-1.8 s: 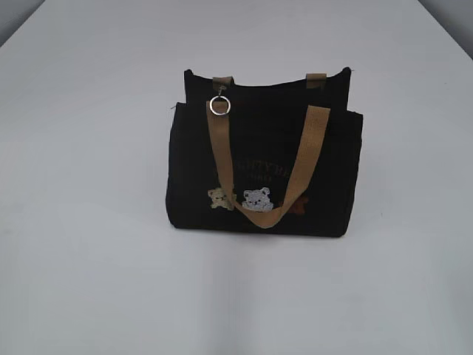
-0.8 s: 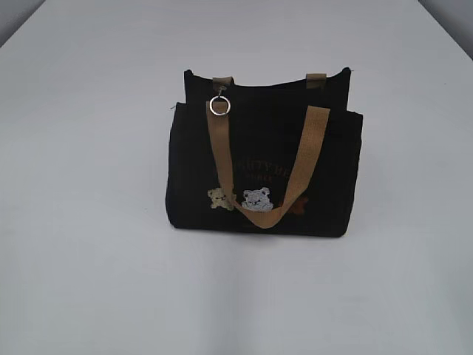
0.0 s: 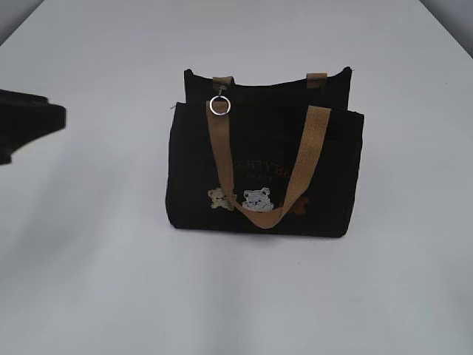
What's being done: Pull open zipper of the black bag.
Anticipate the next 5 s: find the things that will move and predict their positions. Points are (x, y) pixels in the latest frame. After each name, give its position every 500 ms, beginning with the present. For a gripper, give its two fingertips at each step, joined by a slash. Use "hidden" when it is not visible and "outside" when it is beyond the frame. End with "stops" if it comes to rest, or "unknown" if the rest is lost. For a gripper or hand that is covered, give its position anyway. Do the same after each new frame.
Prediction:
robot's left gripper: (49, 104)/(64, 114) (141, 137)/(152, 159) (195, 137)/(203, 155) (207, 148)/(208, 152) stops
robot's right gripper: outside outside outside (299, 81)/(316, 76) (228, 76)/(243, 78) (215, 97)/(229, 98) (221, 86)/(233, 88) (222, 85)/(233, 86) (220, 82)/(233, 87) (219, 82)/(234, 88) (210, 91)/(225, 94)

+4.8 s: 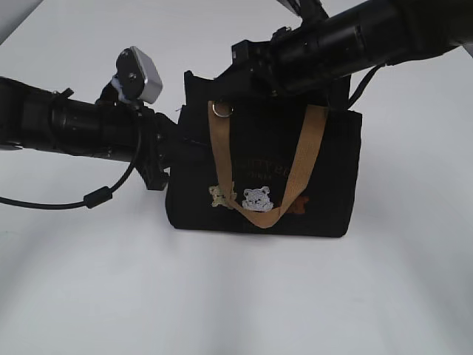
zipper pull with metal ring: (222, 105) (231, 100) (240, 94) (295, 99) (342, 104) (338, 103) (334, 101) stops
robot's left gripper: (206, 148)/(208, 151) (206, 148)/(207, 152) (206, 148)/(208, 152) (208, 148)/(210, 152) (196, 144)/(207, 154) (126, 162)/(145, 164) outside/(7, 196) outside stops
robot's right gripper: (214, 90)/(229, 94) (216, 92)/(220, 93) (234, 85)/(234, 85) (332, 102)/(332, 102) (346, 104)/(358, 109) (404, 126)/(424, 130) outside outside outside stops

